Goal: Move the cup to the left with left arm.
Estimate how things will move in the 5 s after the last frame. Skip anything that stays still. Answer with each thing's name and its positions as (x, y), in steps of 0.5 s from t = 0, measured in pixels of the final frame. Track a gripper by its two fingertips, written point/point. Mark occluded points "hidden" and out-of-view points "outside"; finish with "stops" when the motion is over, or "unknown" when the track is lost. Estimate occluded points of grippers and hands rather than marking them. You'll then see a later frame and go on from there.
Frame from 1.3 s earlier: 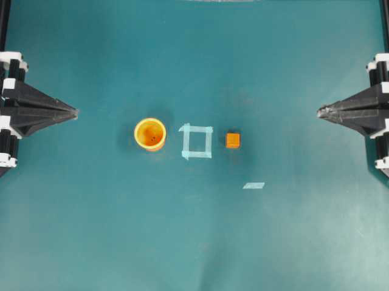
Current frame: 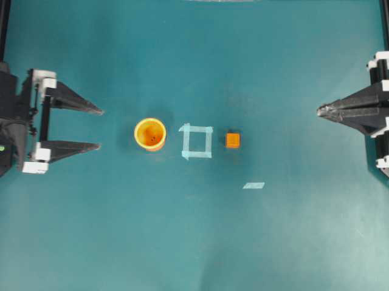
orange cup: (150, 135) (150, 135) (150, 134) (151, 134) (151, 134) (152, 135) (153, 135) (152, 135) (123, 134) (94, 134) (73, 133)
robot's left gripper: (106, 108)/(102, 150) (122, 108)/(121, 147) (130, 115)/(130, 154) (144, 117)/(144, 155) (156, 115)/(158, 153) (165, 121)/(165, 157) (165, 124)/(166, 155) (162, 123)/(162, 154) (133, 122)/(133, 152) (105, 121)/(104, 152) (78, 121)/(75, 153)

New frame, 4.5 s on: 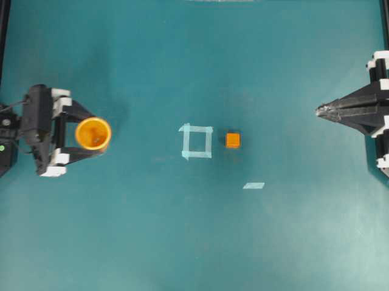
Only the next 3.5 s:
orange cup: (94, 134) (72, 133) (56, 132) stops
robot's left gripper: (104, 121)/(103, 152) (78, 121)/(75, 153) (73, 120)/(70, 152) stops

